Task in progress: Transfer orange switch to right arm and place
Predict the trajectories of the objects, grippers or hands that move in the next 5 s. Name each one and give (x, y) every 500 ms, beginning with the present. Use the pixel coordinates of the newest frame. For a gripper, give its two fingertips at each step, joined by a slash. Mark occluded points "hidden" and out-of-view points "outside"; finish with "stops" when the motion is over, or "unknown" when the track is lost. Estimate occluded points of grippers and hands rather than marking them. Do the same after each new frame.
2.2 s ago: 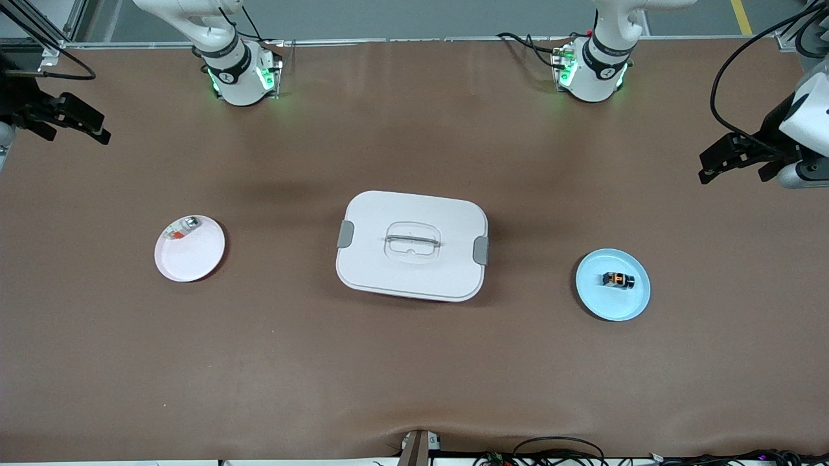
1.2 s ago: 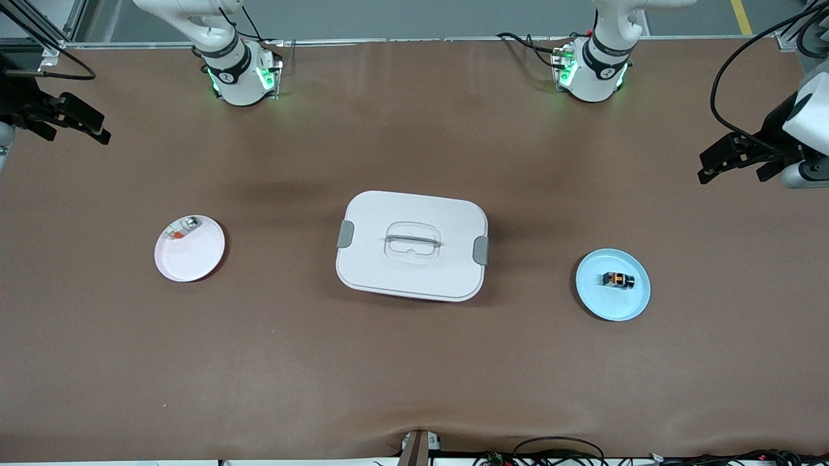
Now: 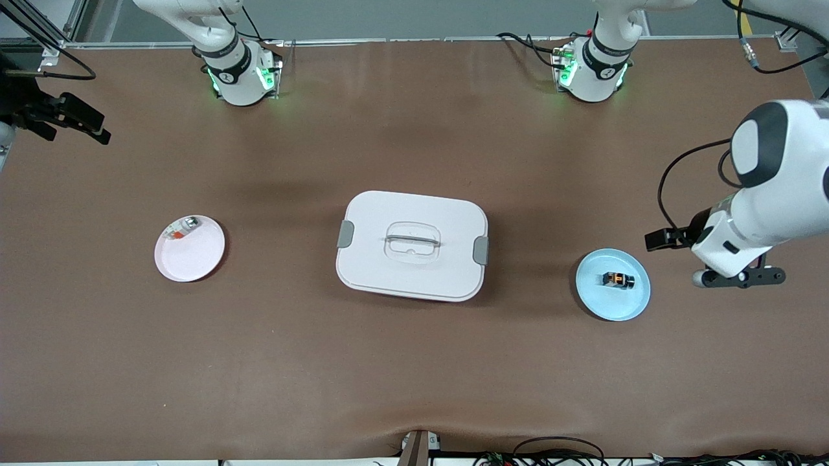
robot's left gripper: (650, 247)/(694, 244) (633, 265)/(675, 266) (629, 267)/(668, 270) (619, 272)/(656, 277) (607, 277)/(643, 282) (602, 280)/(637, 286) (601, 279)/(635, 284) (601, 279)/(634, 284) (604, 280)/(629, 284) (607, 284)/(634, 287) (620, 276)/(648, 278)

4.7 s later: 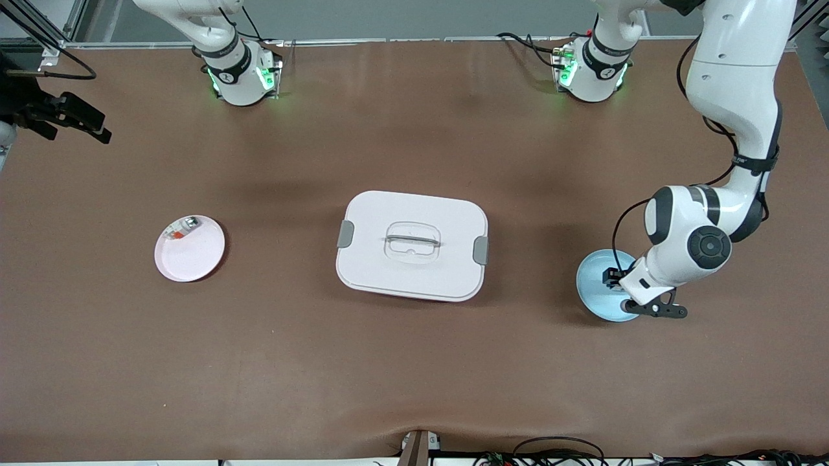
orange and black switch: (620, 278) (636, 268) (649, 260) (640, 252) (575, 237) (502, 224) (448, 219) (405, 205) (385, 200) (378, 198) (377, 198)
robot's left gripper: (610, 283)/(637, 286) (626, 272)/(655, 273) (638, 261)/(667, 255) (631, 254)/(648, 232) (575, 244)/(584, 212) (494, 233)/(500, 200) (439, 232)/(439, 198) (400, 218)/(402, 185) (375, 207)/(377, 175) stops
robot's right gripper: (57, 136)/(107, 139) (58, 138)/(108, 141) (77, 158)/(124, 161) (105, 173)/(150, 175) (108, 174)/(153, 176) (127, 174)/(168, 174) (202, 190)/(230, 185) (263, 193)/(284, 179) (317, 196)/(340, 176) (330, 199)/(351, 178) (353, 202)/(377, 181)

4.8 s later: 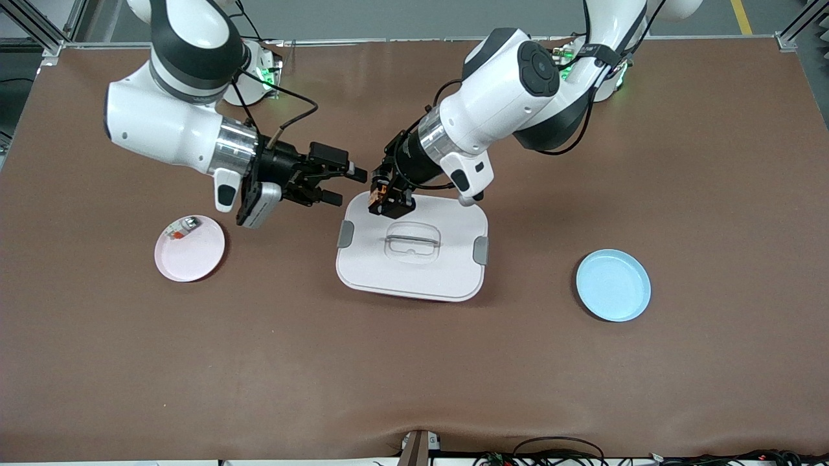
orange and black switch: (377, 198) (377, 198) (377, 198) (377, 198) (377, 198) (376, 200) (361, 204) (300, 222) (257, 229) (233, 234) (209, 240)
robot's left gripper: (373, 210)/(375, 178) (373, 210)/(374, 178) (373, 211)/(375, 179) (373, 211)/(374, 179) (373, 211)/(374, 178) (377, 217)/(379, 174) (388, 227)/(389, 184) (416, 246)/(419, 205) (475, 250)/(484, 215) (545, 254)/(561, 226) (587, 251)/(621, 241)
robot's right gripper: (344, 200)/(367, 178) (361, 205)/(386, 185) (372, 211)/(397, 191) (386, 208)/(397, 199) (385, 208)/(397, 199) (385, 207)/(396, 199) (367, 214)/(377, 201) (304, 230)/(314, 216) (258, 238)/(267, 222) (233, 243)/(240, 226) (210, 250)/(215, 234)

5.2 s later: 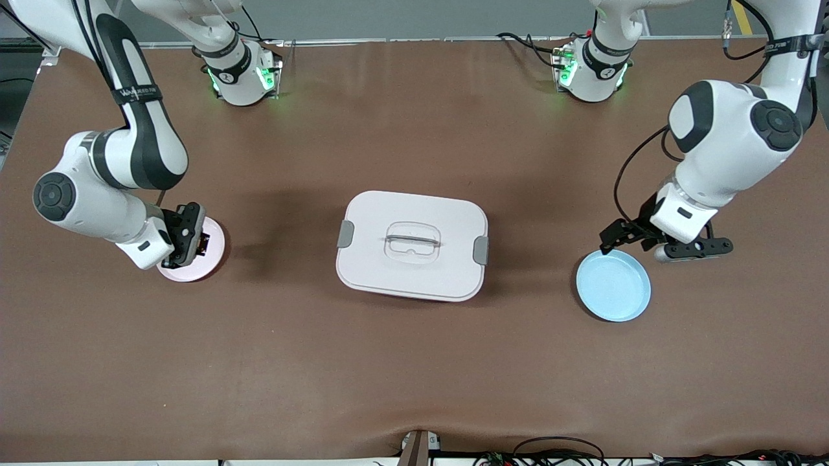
robot's left gripper: (604, 251)/(642, 247) (648, 254)/(688, 251) (696, 240)/(740, 235) (717, 232)/(767, 227) (706, 228)/(759, 225) (699, 228)/(752, 226) (702, 227)/(755, 224) (721, 201)/(776, 197) (716, 198)/(770, 194) (708, 205)/(761, 201) (706, 206)/(760, 203)
robot's right gripper: (201, 253)/(205, 237) (186, 256)/(189, 241) (191, 258)/(193, 244) (193, 257)/(196, 243) (195, 258)/(197, 244) (196, 259)/(199, 245) (190, 271)/(195, 243) (190, 270)/(197, 239) (189, 258)/(201, 226) (169, 236)/(192, 208) (148, 210)/(181, 189)

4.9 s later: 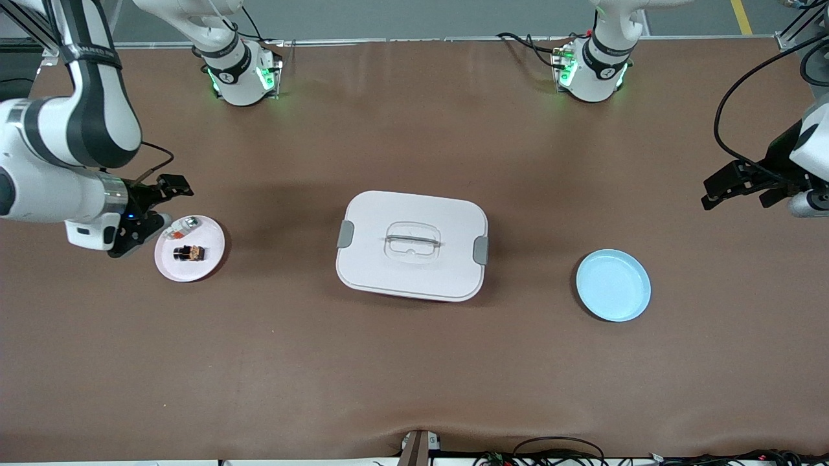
robot's right gripper: (158, 214)/(189, 192) (122, 199)/(160, 181) (102, 185)/(144, 175) (81, 179)/(126, 179) (56, 184)/(104, 185) (50, 178)/(99, 177) (44, 174)/(93, 174) (33, 162)/(84, 163) (54, 160)/(106, 157) (55, 154)/(107, 151) (50, 149)/(102, 148)

